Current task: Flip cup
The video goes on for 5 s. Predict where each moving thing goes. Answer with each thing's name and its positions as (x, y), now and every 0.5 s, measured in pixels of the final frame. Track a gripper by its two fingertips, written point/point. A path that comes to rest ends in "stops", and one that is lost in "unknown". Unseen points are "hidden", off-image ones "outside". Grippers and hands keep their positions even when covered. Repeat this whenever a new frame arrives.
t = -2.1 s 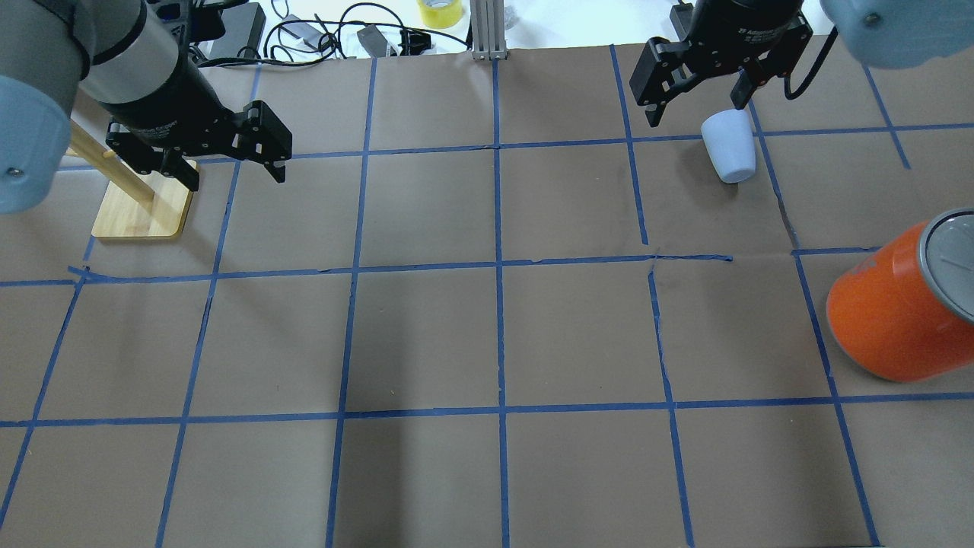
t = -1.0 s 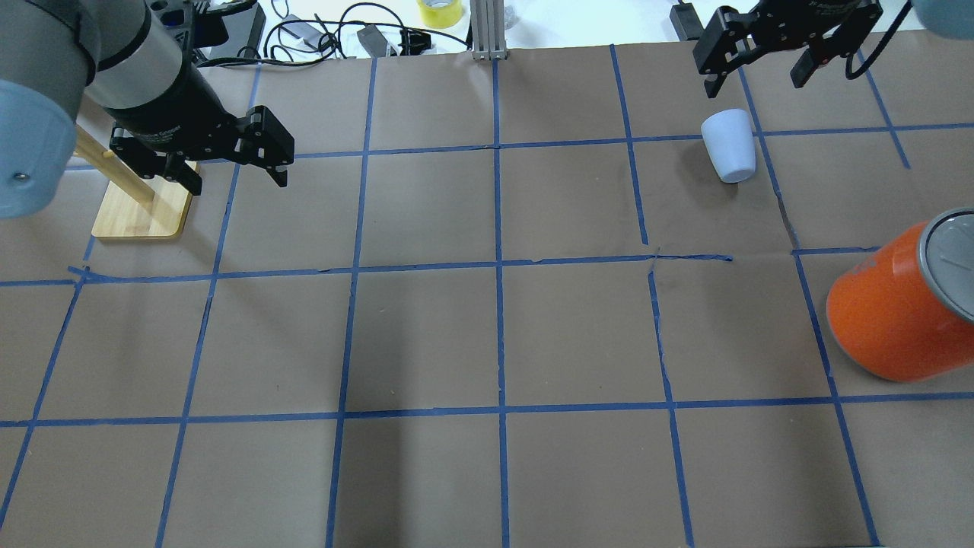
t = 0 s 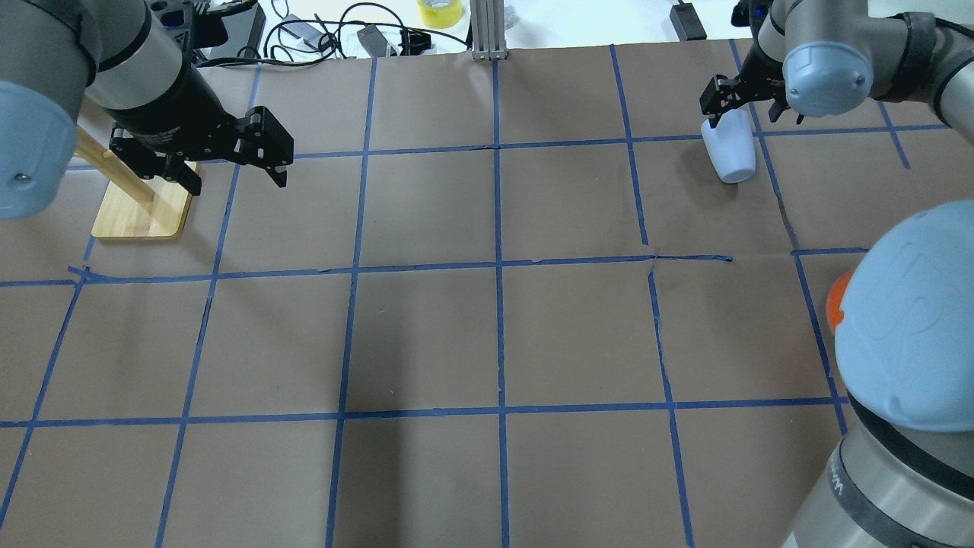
pale blue cup: (729, 146) (729, 146) (729, 146) (729, 146) (729, 146) (729, 146) (713, 144) (646, 137) (545, 162) (478, 213) (455, 230)
robot's left gripper: (203, 189)/(281, 180) (202, 189)/(281, 180) (200, 189)/(279, 180) (193, 192)/(272, 184) (190, 196)/(269, 188) (189, 195)/(268, 187) (189, 191)/(268, 182) (176, 189)/(256, 181) (139, 185)/(217, 172) stops
robot's right gripper: (715, 121)/(771, 116) (711, 128)/(763, 124) (705, 135)/(755, 131) (703, 139)/(751, 135) (703, 138)/(751, 133) (703, 138)/(749, 131) (701, 134)/(743, 128) (633, 116)/(675, 102) (504, 162)/(540, 136) (430, 233)/(452, 195) (424, 257)/(428, 213)

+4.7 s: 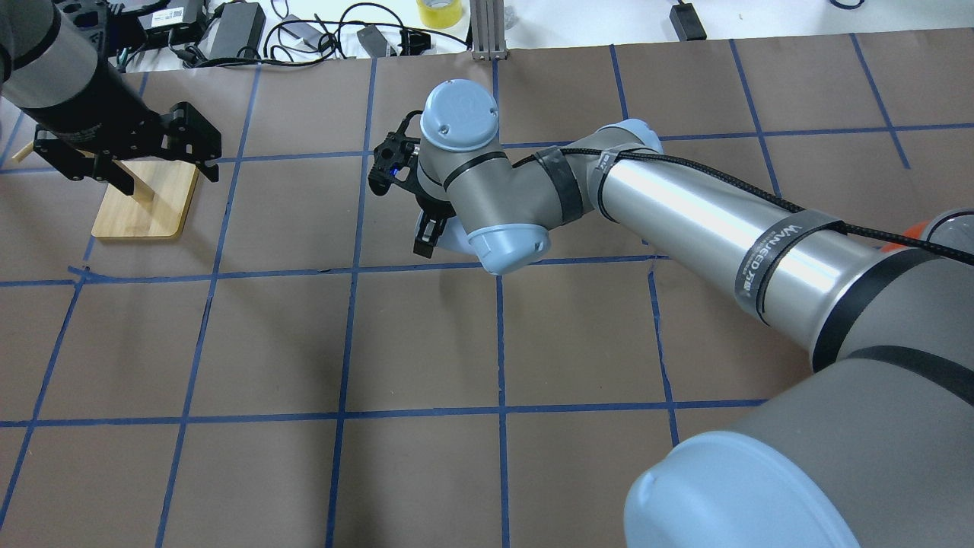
robot's left gripper: (135, 188)/(213, 175) (135, 190)/(213, 177) (137, 192)/(215, 178) (138, 192)/(215, 179) (138, 193)/(215, 179) (139, 193)/(216, 180) (139, 194)/(216, 180) (148, 197)/(224, 183) (223, 207)/(285, 188) (318, 211)/(368, 188) (381, 227)/(427, 206)
robot's right gripper: (428, 247)/(441, 206) (420, 259)/(422, 215) (440, 250)/(438, 207) (445, 260)/(444, 217) (444, 265)/(444, 224) (445, 270)/(445, 225) (444, 266)/(445, 217) (444, 241)/(455, 189) (483, 209)/(512, 157) (565, 194)/(616, 146) (615, 168)/(690, 137)

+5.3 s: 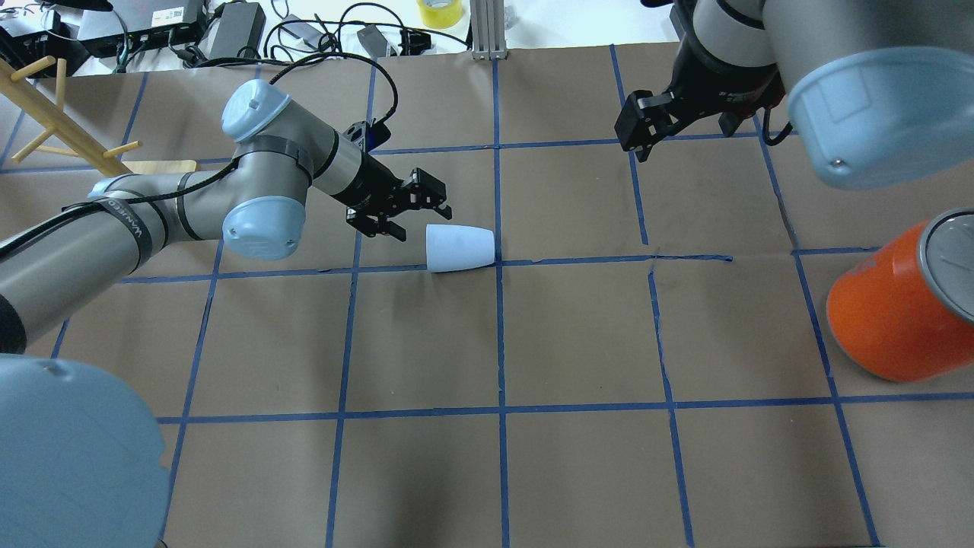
pale blue cup: (460, 248) (460, 248) (457, 245) (440, 229) (394, 199) (327, 163) (302, 161) (280, 173) (274, 181) stops
robot's left gripper: (405, 234)/(448, 213) (425, 243)/(465, 219) (444, 239)/(464, 226) (445, 204)/(450, 200) (412, 178)/(415, 177) (342, 137)/(345, 136) (308, 145)/(311, 145) (287, 158)/(290, 158) (285, 168)/(294, 167) (259, 158)/(302, 156) (191, 145)/(261, 142)
robot's right gripper: (641, 152)/(720, 130) (653, 144)/(733, 132) (673, 135)/(755, 124) (687, 129)/(770, 120) stops

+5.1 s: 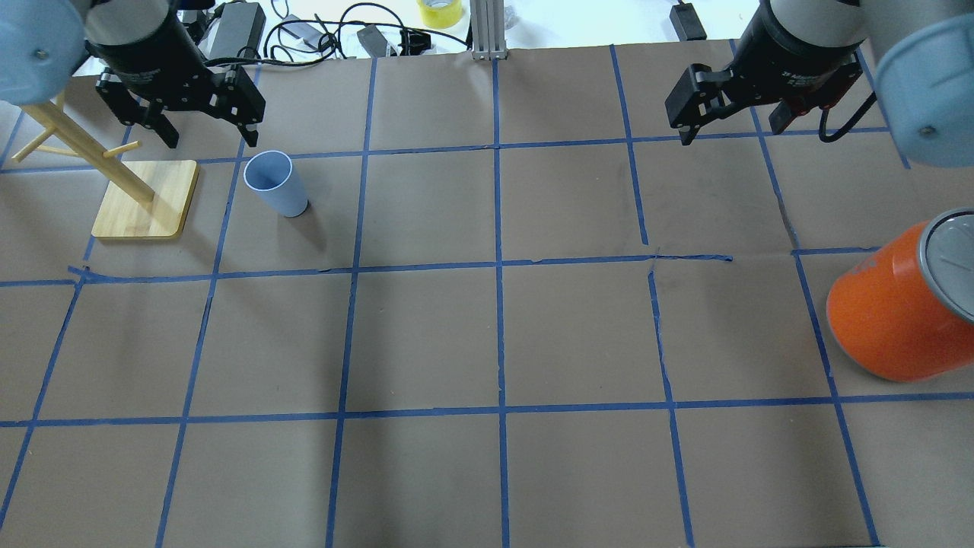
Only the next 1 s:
robot's left gripper: (180, 143)/(252, 141) (145, 146)/(226, 143) (165, 161)/(245, 155)

